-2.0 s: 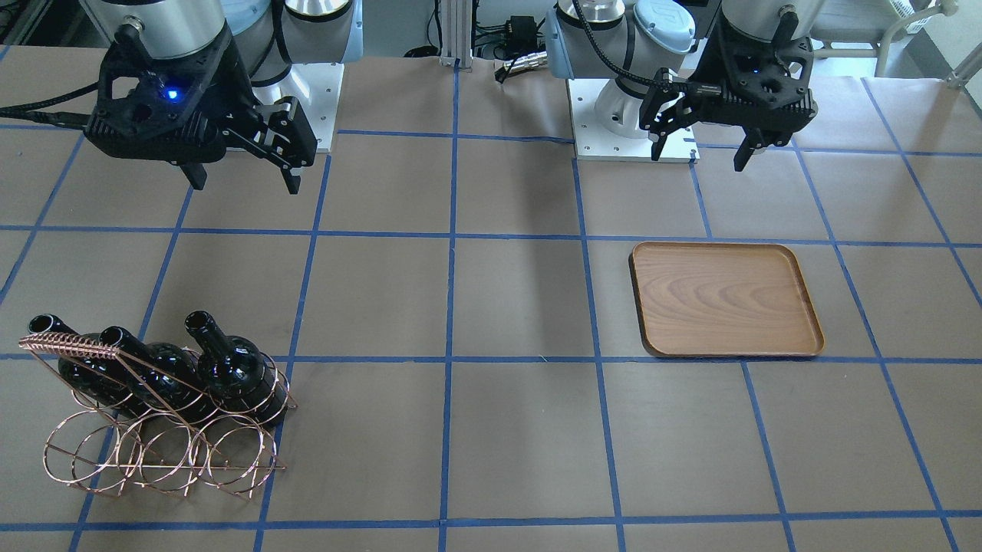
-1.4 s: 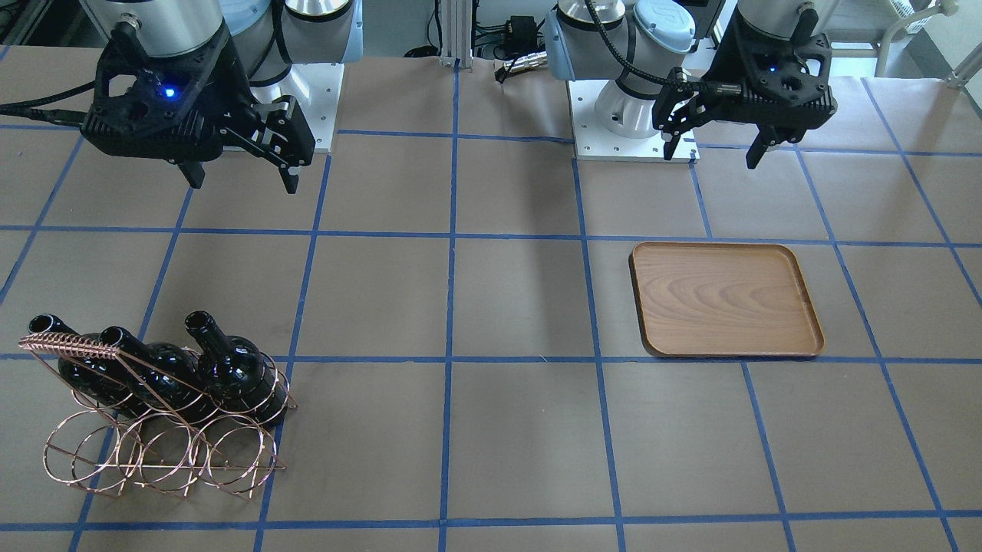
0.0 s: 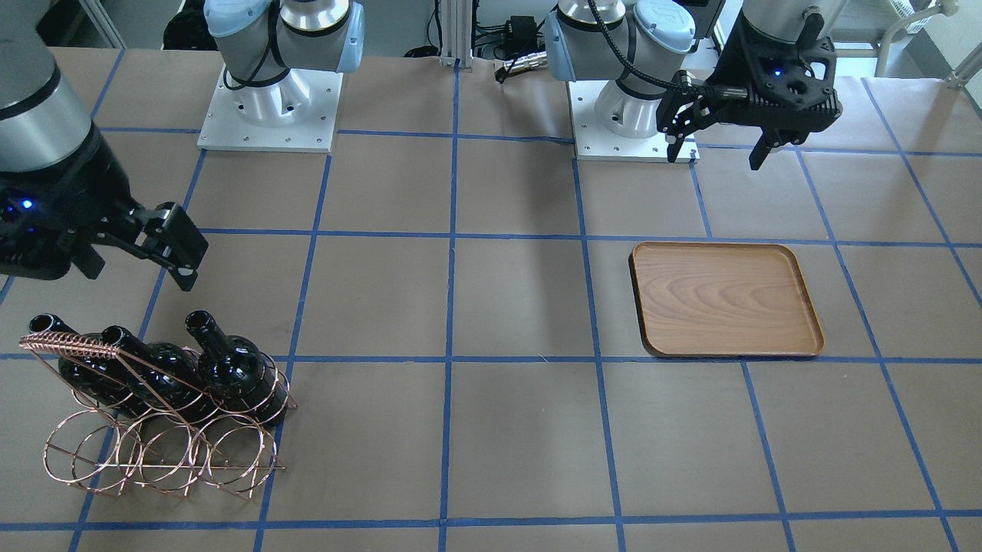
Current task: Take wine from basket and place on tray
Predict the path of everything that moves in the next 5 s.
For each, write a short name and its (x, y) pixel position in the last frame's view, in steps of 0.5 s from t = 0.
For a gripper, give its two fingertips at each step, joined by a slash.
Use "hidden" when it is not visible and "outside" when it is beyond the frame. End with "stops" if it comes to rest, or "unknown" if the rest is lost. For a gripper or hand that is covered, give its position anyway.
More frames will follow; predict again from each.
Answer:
dark wine bottle: (166, 377) (166, 377) (166, 377) (166, 377) (157, 361) (135, 317) (112, 274) (244, 250) (400, 230) (484, 229) (528, 240)
robot's right gripper: (185, 287)/(97, 275) (162, 354)/(78, 345) (138, 358)/(67, 351) (139, 355)/(94, 350) (131, 354)/(103, 351) (93, 311)/(62, 308) (71, 194)/(35, 191) (197, 142)/(167, 139) (396, 159)/(371, 153) (513, 192)/(491, 185) (554, 203)/(532, 197)

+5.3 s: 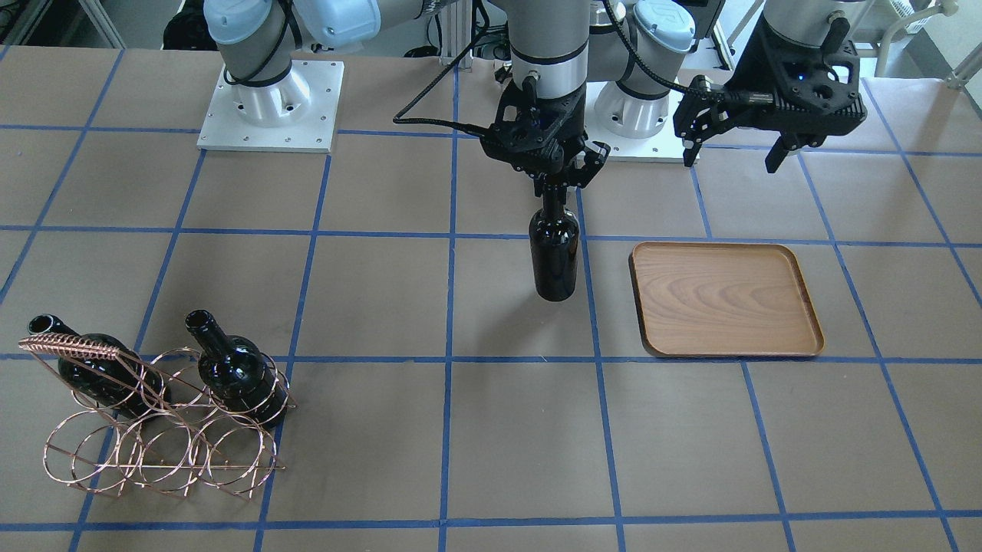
dark wine bottle: (554, 247) (576, 259) (577, 259) (575, 257) (574, 256) (574, 256) (574, 256) (574, 256) (575, 257) (579, 259) (583, 262)
robot's left gripper: (765, 168)/(689, 163) (765, 168)/(689, 163) (766, 167)/(690, 162) (762, 173)/(687, 168) (727, 173)/(655, 165) (673, 179)/(606, 170) (639, 207)/(576, 195) (620, 224)/(563, 213) (612, 229)/(567, 219) (599, 229)/(578, 224) (608, 230)/(586, 225)
robot's right gripper: (566, 203)/(545, 197) (588, 202)/(538, 189) (562, 192)/(498, 176) (471, 176)/(398, 166) (371, 169)/(288, 168) (277, 166)/(186, 169) (262, 153)/(172, 156) (235, 153)/(145, 153) (229, 157)/(137, 156) (268, 168)/(177, 165) (289, 168)/(199, 167)

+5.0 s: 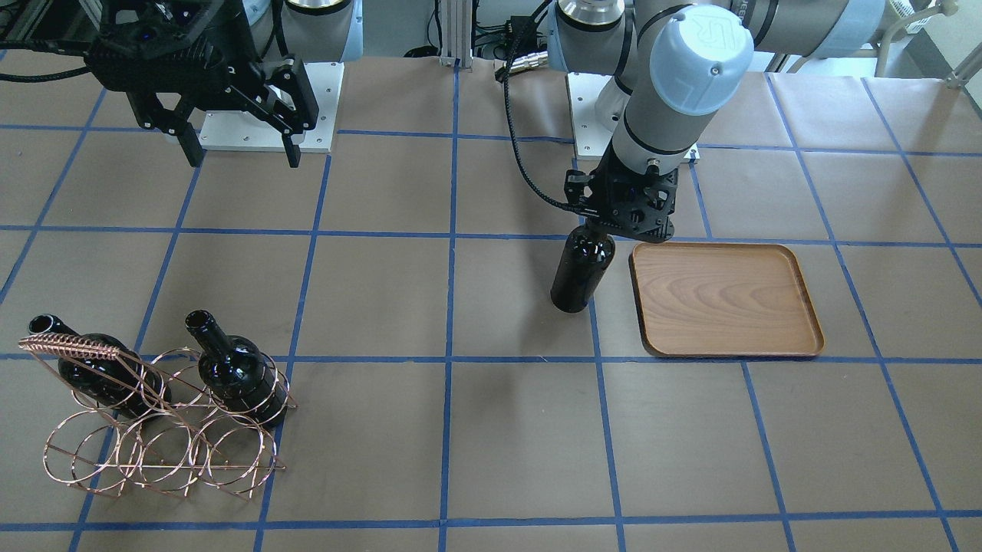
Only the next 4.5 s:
dark wine bottle: (583, 262) (662, 267) (711, 267) (750, 267) stops
robot's left gripper: (609, 230)/(587, 225) (704, 223)/(678, 218) (794, 222)/(770, 217) (798, 231)/(777, 226) (800, 233)/(777, 228) (846, 197)/(778, 191) (800, 156)/(726, 160) (720, 156)/(646, 157) (700, 156)/(626, 154) (701, 154)/(627, 153)
robot's right gripper: (289, 168)/(199, 167) (288, 169)/(198, 168) (277, 181)/(182, 179) (262, 198)/(165, 195) (254, 205)/(156, 201) stops

